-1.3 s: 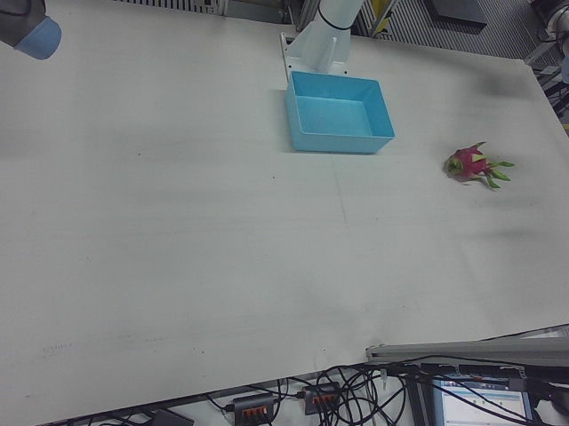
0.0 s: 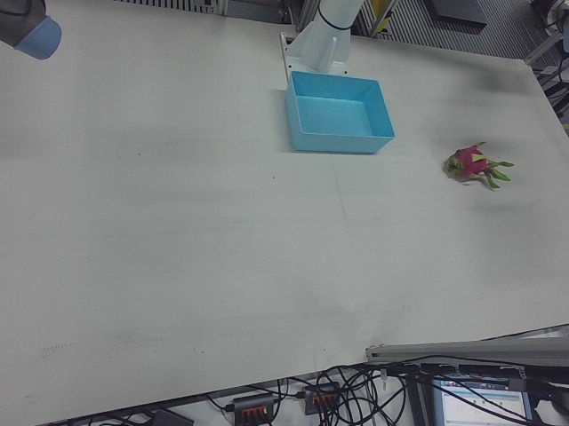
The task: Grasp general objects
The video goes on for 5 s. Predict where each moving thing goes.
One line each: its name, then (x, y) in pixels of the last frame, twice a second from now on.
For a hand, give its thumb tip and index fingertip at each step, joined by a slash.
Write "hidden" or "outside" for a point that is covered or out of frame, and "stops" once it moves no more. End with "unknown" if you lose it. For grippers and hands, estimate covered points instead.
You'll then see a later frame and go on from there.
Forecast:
white five-fingered robot hand: outside outside outside (526, 129)/(539, 174) (524, 130)/(538, 170) (522, 132)/(537, 167) (519, 131)/(531, 167) (516, 129)/(524, 168) (514, 133)/(522, 170) stops

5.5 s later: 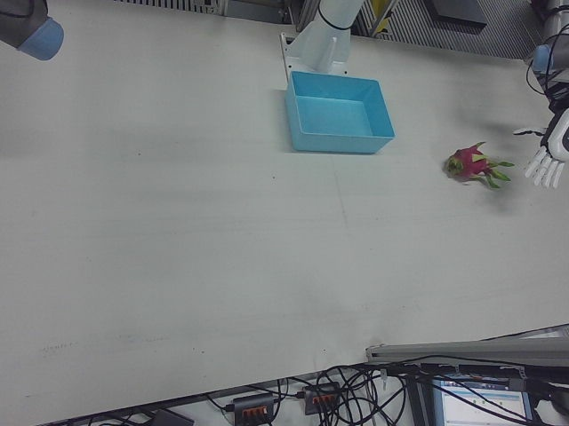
white five-fingered robot hand: (514, 133)/(525, 170) (513, 130)/(523, 166) (515, 128)/(527, 163) (523, 129)/(544, 162) (535, 152)/(560, 185) (545, 170)/(567, 204) (549, 163)/(567, 197) (554, 157)/(567, 191) (535, 150)/(543, 180) (516, 143)/(517, 169) (500, 137)/(496, 160)

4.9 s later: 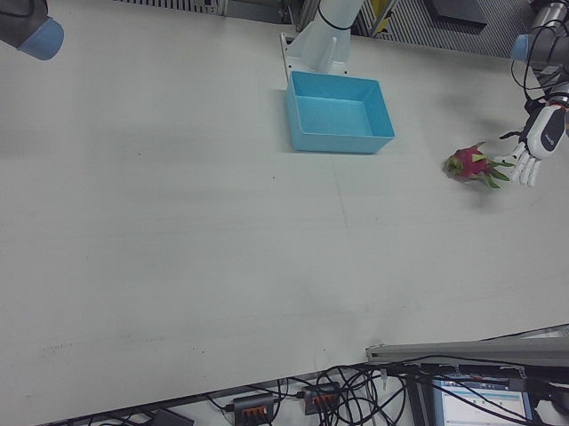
pink dragon fruit: (472, 165) (472, 165) (472, 165) (472, 165) (472, 165) (472, 165) (470, 165) (467, 163) (463, 162) stops
white five-fingered robot hand: (500, 137)/(494, 160) (504, 139)/(506, 165) (506, 142)/(515, 170) (488, 139)/(492, 165) (486, 142)/(487, 167) (487, 145)/(485, 170) (484, 148)/(477, 174) (474, 149)/(463, 178) (465, 150)/(450, 181) (455, 145)/(451, 177) (446, 141)/(452, 174)

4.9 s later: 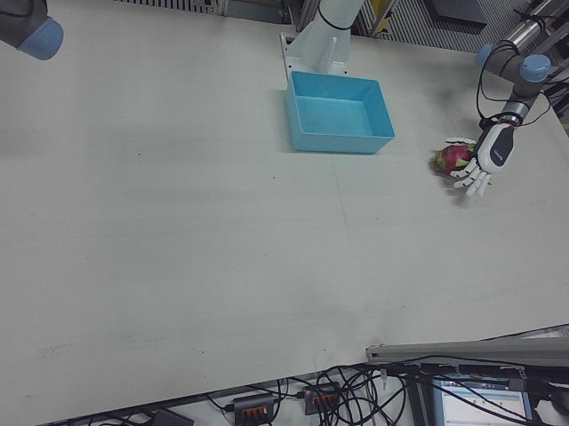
pink dragon fruit: (461, 162) (461, 161) (461, 160) (461, 159) (470, 156) (477, 149) (472, 122) (458, 95) (434, 70) (411, 65) (388, 60)
white five-fingered robot hand: (446, 141)/(452, 174) (447, 141)/(451, 173) (448, 142)/(451, 172) (449, 142)/(452, 171) (457, 137)/(464, 169) (465, 129)/(472, 161) (468, 103)/(467, 127) (460, 78)/(452, 94) (439, 53)/(428, 64) (416, 48)/(404, 59) (392, 43)/(381, 55)

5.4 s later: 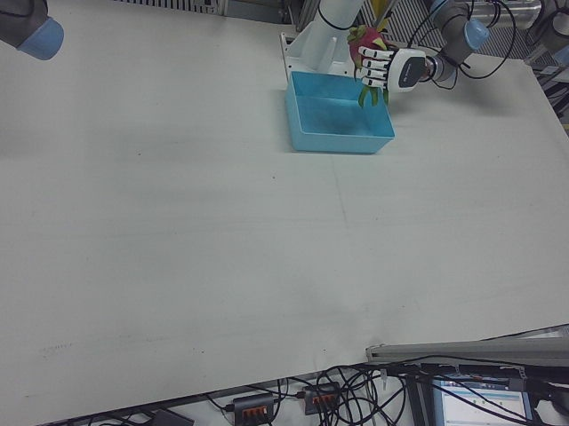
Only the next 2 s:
pink dragon fruit: (369, 56) (366, 54) (362, 51) (349, 74) (329, 114)

